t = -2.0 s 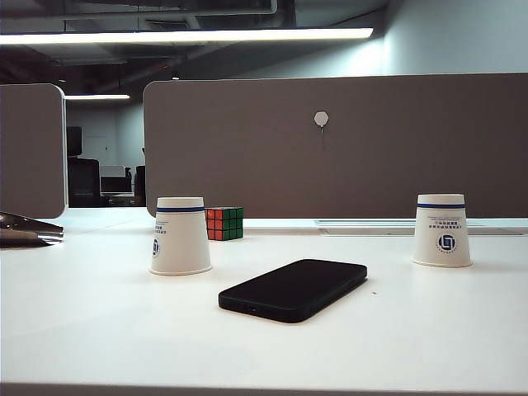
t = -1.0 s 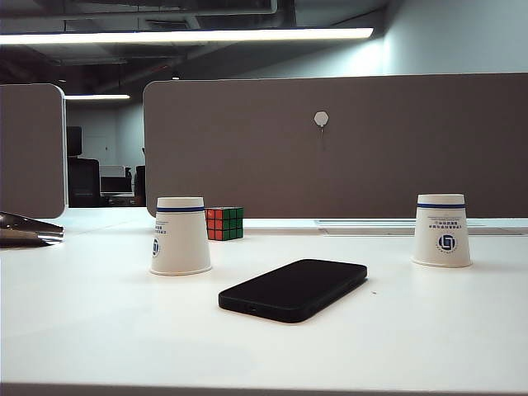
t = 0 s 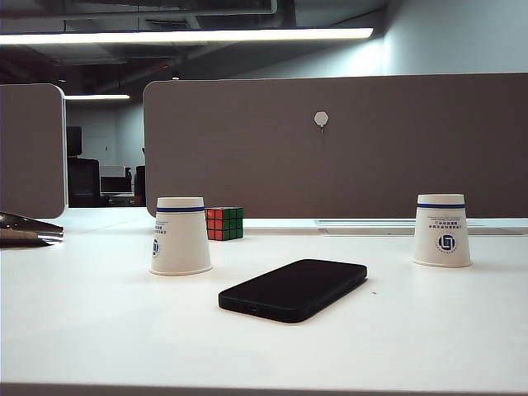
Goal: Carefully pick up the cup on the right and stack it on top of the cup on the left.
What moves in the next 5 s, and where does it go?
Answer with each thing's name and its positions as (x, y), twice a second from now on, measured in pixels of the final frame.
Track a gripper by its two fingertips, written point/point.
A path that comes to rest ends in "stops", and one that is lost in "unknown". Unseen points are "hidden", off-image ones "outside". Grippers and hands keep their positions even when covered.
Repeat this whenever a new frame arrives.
robot's left gripper: outside outside outside outside (1, 32)/(1, 32) (2, 30)/(2, 30) (3, 27)/(3, 27) (4, 24)/(4, 24) outside (1, 72)/(1, 72) (1, 72)/(1, 72)
robot's right gripper: outside outside outside outside outside outside outside outside (462, 54)/(501, 56) (434, 130)/(478, 133) (430, 146)/(475, 151)

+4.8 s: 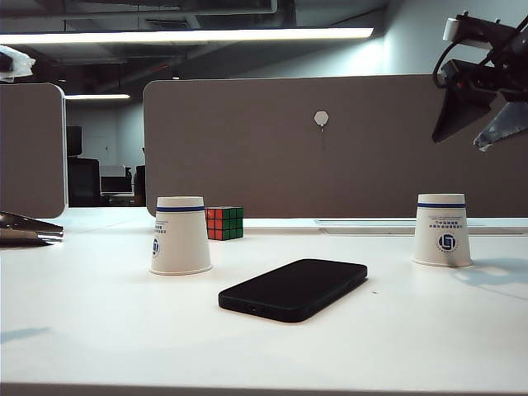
robot's right gripper: (434, 139)/(475, 143) (424, 160)/(477, 165) (423, 183)/(475, 188) (415, 177)/(466, 181) (415, 189)/(465, 192) (421, 188)/(467, 189) (412, 203)/(464, 205) (414, 204)/(457, 205) (418, 204)/(453, 205) (419, 204)/(451, 205) (414, 204)/(460, 205)

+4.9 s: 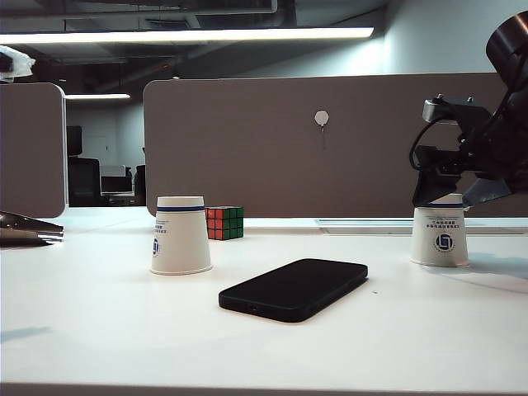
white paper cup with blue logo: (440, 230) (441, 230) (442, 230) (445, 230) (447, 229) (452, 229) (429, 229) (382, 192) (316, 135) (254, 101) (207, 118)
robot's right gripper: (414, 204)/(460, 205) (412, 216)/(461, 216) (409, 216)/(464, 217) (411, 219)/(463, 217) (414, 214)/(466, 212) (423, 215)/(458, 213) (400, 215)/(433, 218) (370, 208)/(397, 216) (308, 116)/(331, 128) (228, 58)/(253, 76) (188, 73)/(217, 87)

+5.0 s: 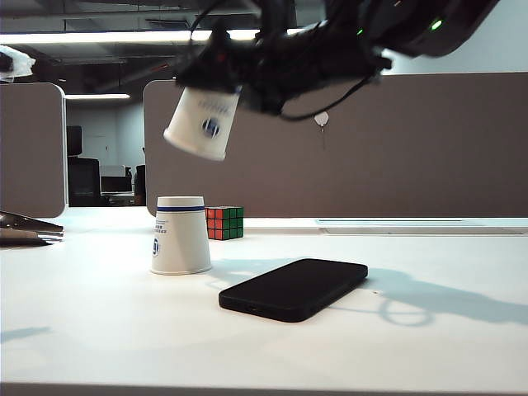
white paper cup with blue logo: (204, 120) (197, 144) (190, 166) (186, 177) (189, 196) (196, 212) (200, 223) stops
white paper cup with blue logo: (181, 237) (181, 237) (181, 237) (181, 235) (186, 234) (194, 235) (200, 237) stops
robot's left gripper: (1, 72)/(1, 72) (1, 72)/(1, 72) (1, 72)/(1, 72) (1, 72)/(1, 72) (1, 72)/(1, 72) (1, 72)/(1, 72) (1, 72)/(1, 72) (1, 72)/(1, 72) outside outside outside
robot's right gripper: (184, 78)/(214, 92) (171, 106)/(201, 117) (163, 137)/(194, 146) (162, 152)/(194, 160) (161, 182)/(193, 189) (166, 197)/(198, 203) (162, 200)/(204, 208) (150, 152)/(198, 165) (252, 112)/(286, 120) (355, 83)/(369, 85) (410, 101)/(421, 100)

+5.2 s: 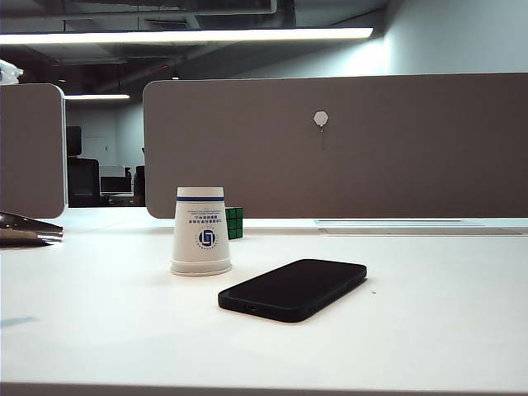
robot's right gripper: (502, 38)/outside outside outside outside outside outside outside outside outside outside outside

